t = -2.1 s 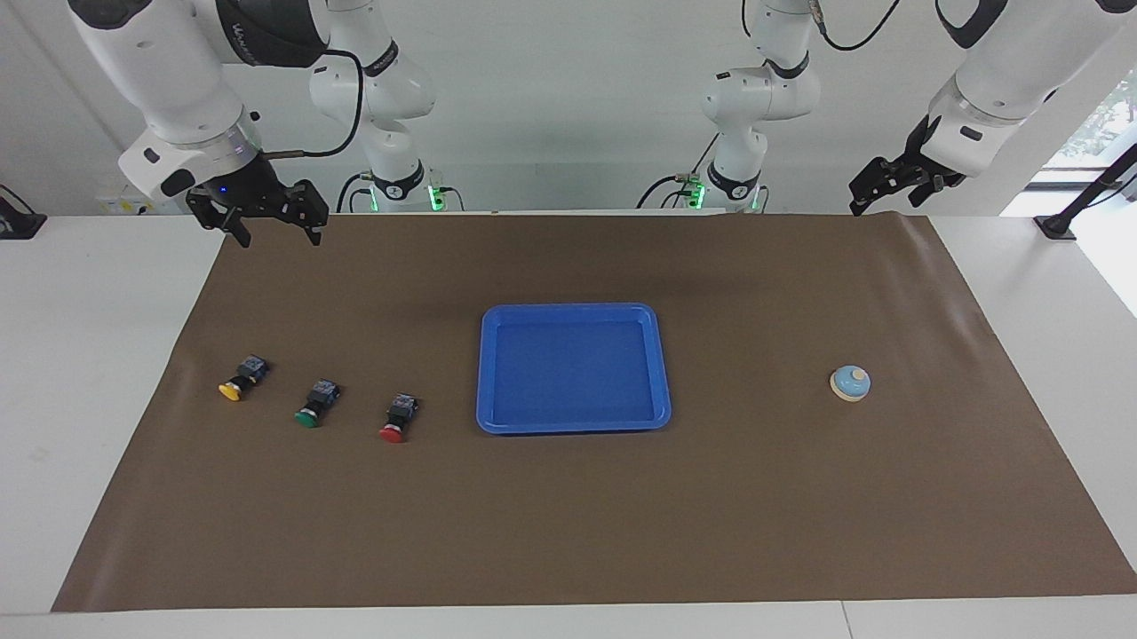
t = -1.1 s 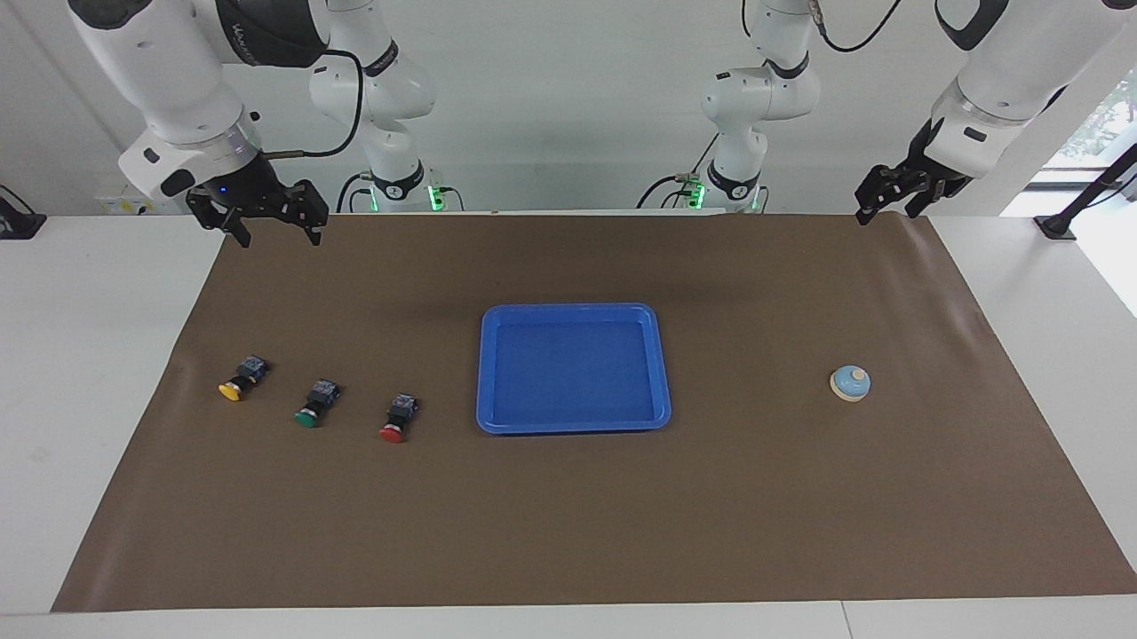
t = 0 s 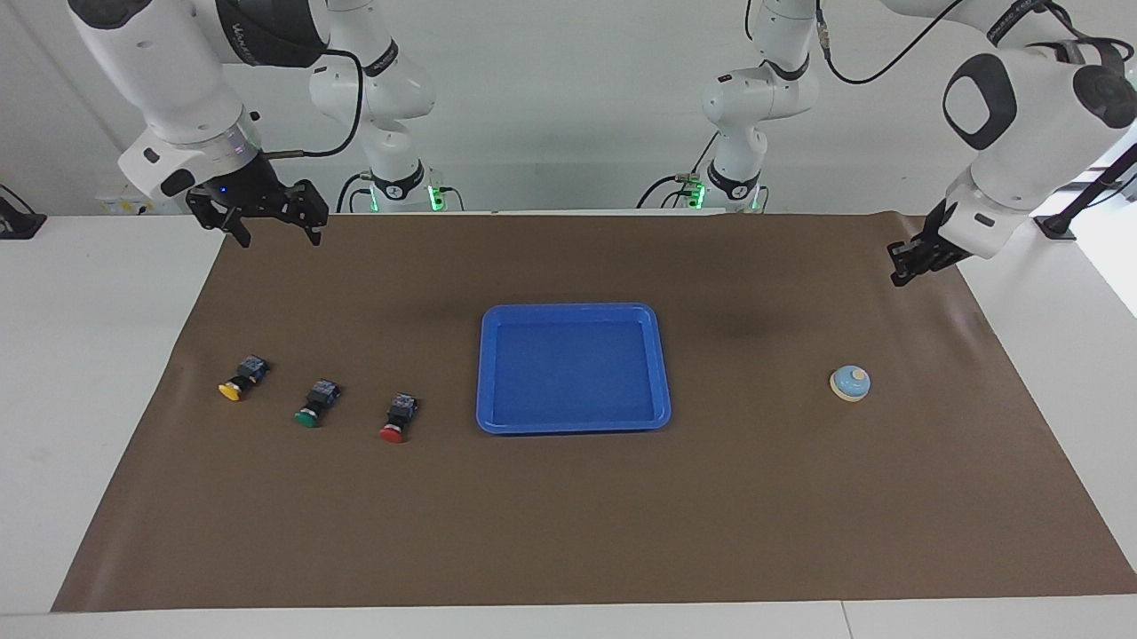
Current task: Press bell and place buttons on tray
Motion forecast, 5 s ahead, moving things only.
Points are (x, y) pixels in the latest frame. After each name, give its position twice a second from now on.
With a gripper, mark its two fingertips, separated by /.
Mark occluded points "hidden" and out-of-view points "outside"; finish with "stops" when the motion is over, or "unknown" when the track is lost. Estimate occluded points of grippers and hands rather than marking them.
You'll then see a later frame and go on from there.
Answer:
red push button: (398, 417) (398, 417) (398, 417) (398, 417) (398, 417) (398, 417) (398, 417) (398, 417) (398, 417) (442, 392) (505, 371)
robot's left gripper: (900, 315)/(900, 315) (878, 354)/(878, 354) (858, 369)/(859, 369) (871, 352)/(872, 352) (888, 261)/(921, 259) (868, 226)/(923, 223) (854, 228)/(909, 225) stops
robot's right gripper: (250, 241)/(315, 239) (250, 241)/(315, 239) (250, 241)/(315, 239) (250, 241)/(315, 239) (275, 270)/(339, 269) (362, 355)/(415, 360) (378, 390)/(426, 398) (379, 401)/(424, 409) (396, 408)/(415, 413) (423, 383)/(445, 388) (509, 354)/(530, 357)

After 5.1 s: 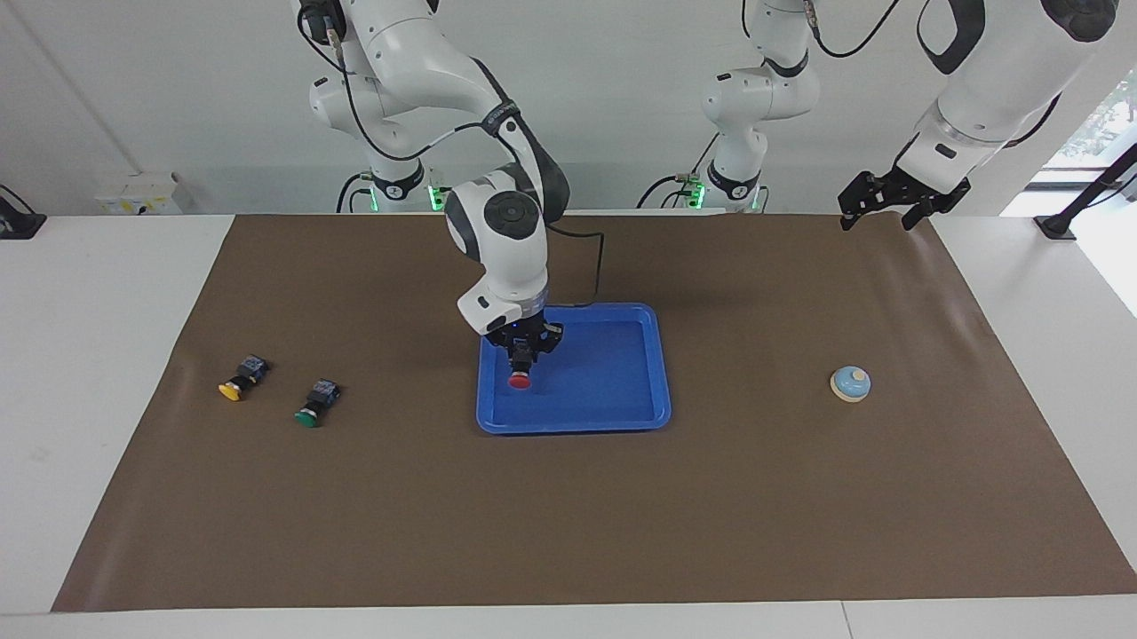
green push button: (318, 403) (318, 403) (318, 403) (318, 403) (318, 403) (320, 401) (335, 391) (467, 350) (530, 335) (567, 353) (567, 353)
robot's right gripper: (514, 356)/(535, 358) (512, 356)/(536, 360) (411, 337)/(460, 352) (290, 363)/(337, 376) (300, 378)/(343, 389) (312, 396)/(336, 402) (328, 384)/(348, 390) (476, 334)/(499, 339) (558, 334)/(578, 339) (562, 346)/(581, 350) (510, 330)/(557, 345)

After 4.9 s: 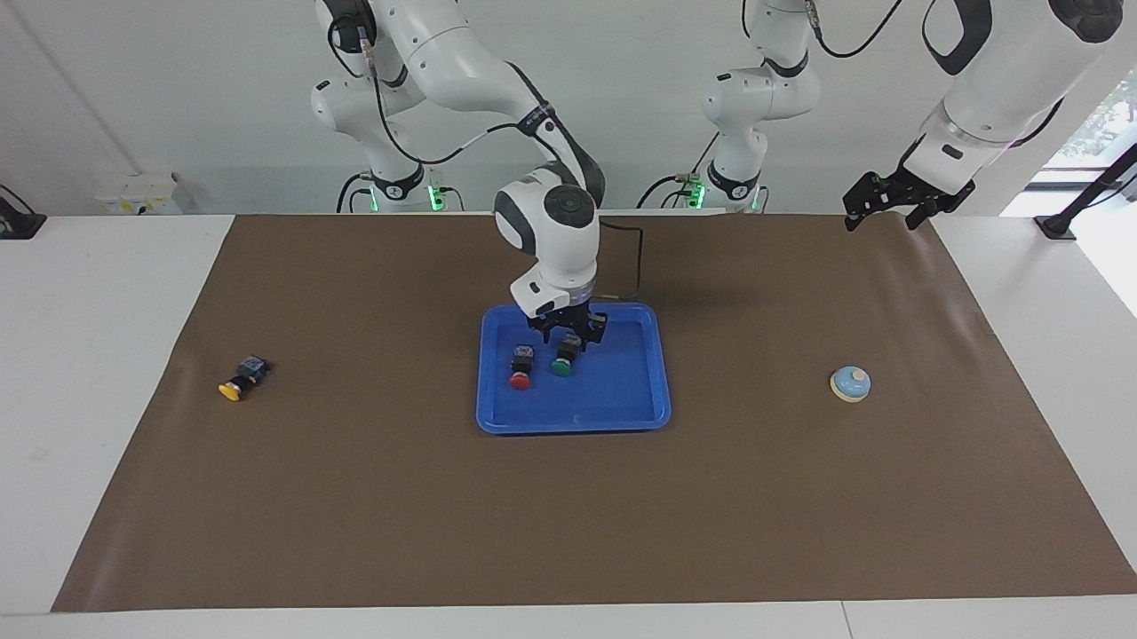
yellow push button: (243, 378) (243, 378) (243, 378) (243, 378) (243, 378) (243, 378) (243, 375) (356, 360) (479, 345) (601, 329) (609, 348)
robot's right gripper: (534, 336)/(575, 347) (366, 314)/(417, 330) (225, 328)/(276, 340) (213, 341)/(259, 353) (227, 363)/(269, 376) (237, 374)/(266, 383) (242, 370)/(263, 375) (340, 350)/(364, 354) (514, 314)/(538, 317) (599, 324)/(620, 324) (604, 349)/(625, 348)

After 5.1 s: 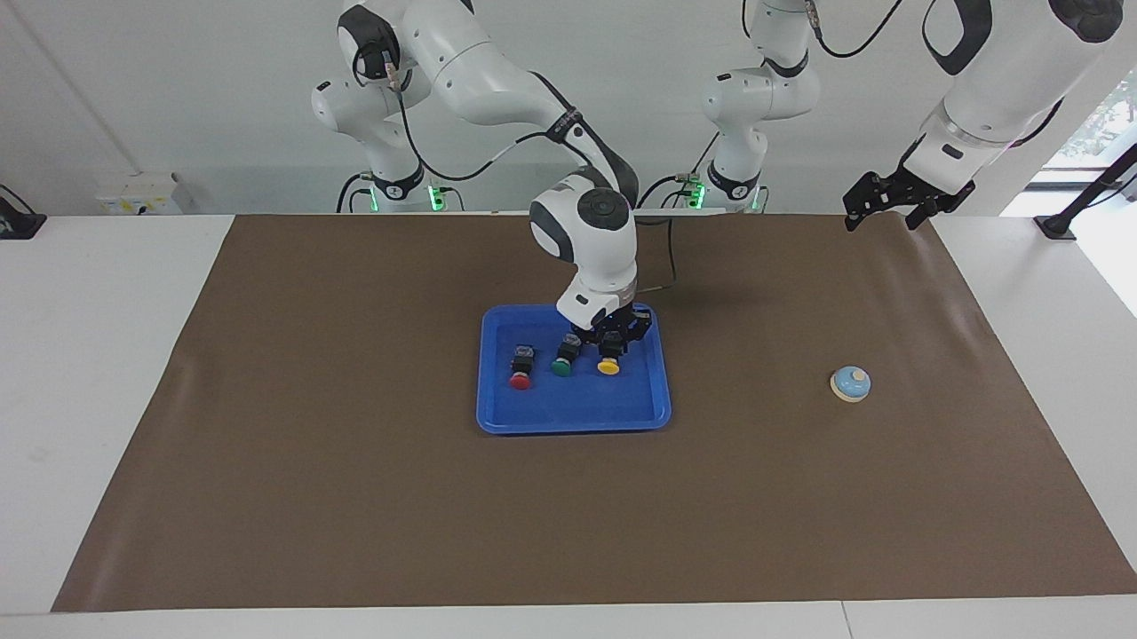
robot's left gripper: (855, 224)/(911, 221) (855, 224)/(911, 221) (855, 224)/(911, 221) (855, 224)/(911, 221) (855, 224)/(911, 221) (855, 224)/(911, 221) (855, 224)/(911, 221) (855, 224)/(911, 221) (855, 224)/(911, 221) (864, 235)/(900, 232) (879, 294)/(879, 294)
robot's right gripper: (603, 351)/(624, 349) (601, 347)/(629, 345) (560, 330)/(611, 333) (454, 309)/(509, 314) (331, 295)/(391, 294) (268, 219)/(330, 216) (259, 218)/(324, 217) stops

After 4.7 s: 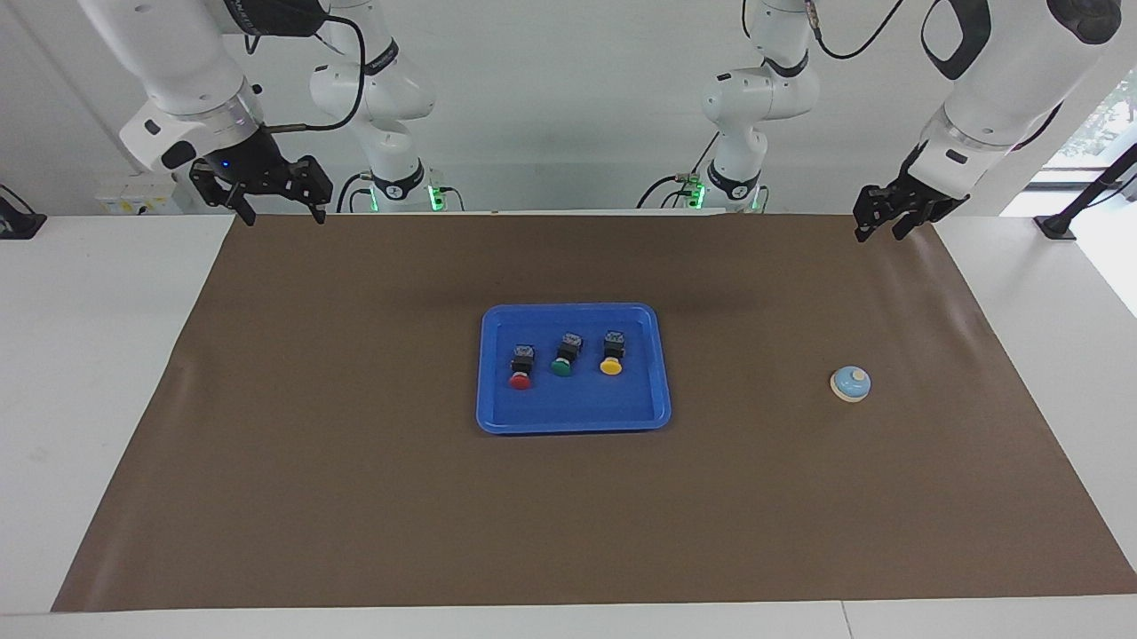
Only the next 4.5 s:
robot's left gripper: (870, 257)/(883, 255) (870, 338)/(871, 337) (871, 369)/(871, 369) (859, 376)/(859, 376) (864, 376)/(865, 376) (858, 306)/(884, 303) (849, 261)/(903, 255) (837, 254)/(891, 250) stops

